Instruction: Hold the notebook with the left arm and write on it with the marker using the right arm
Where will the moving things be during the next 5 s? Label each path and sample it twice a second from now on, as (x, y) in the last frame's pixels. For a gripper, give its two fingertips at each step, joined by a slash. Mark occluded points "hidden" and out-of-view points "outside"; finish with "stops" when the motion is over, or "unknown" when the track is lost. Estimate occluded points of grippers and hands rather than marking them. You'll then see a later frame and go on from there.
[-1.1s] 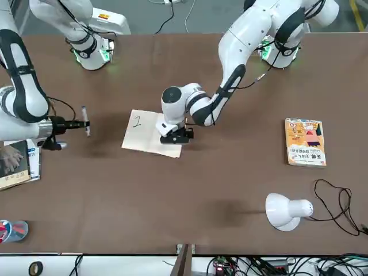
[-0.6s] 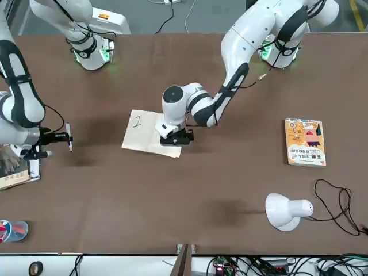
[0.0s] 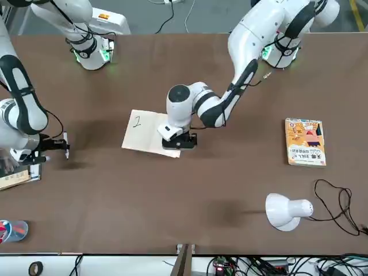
left gripper: (70, 148)/(69, 145) (68, 148)/(68, 145) (68, 149)/(68, 146) (69, 149)/(68, 145) (71, 151)/(70, 146) (75, 154)/(74, 148) (62, 149)/(61, 143) (44, 143)/(45, 136) (38, 144)/(40, 137) (33, 140)/(35, 133) (30, 135)/(32, 128)
right gripper: (165, 140)/(167, 144) (177, 145)/(179, 151) (206, 151)/(212, 157) (235, 148)/(239, 154) (273, 143)/(278, 148) (306, 136)/(308, 140) (322, 122)/(323, 126) (334, 106)/(334, 110) (339, 97)/(340, 101) (340, 95)/(340, 99) (339, 93)/(339, 97)

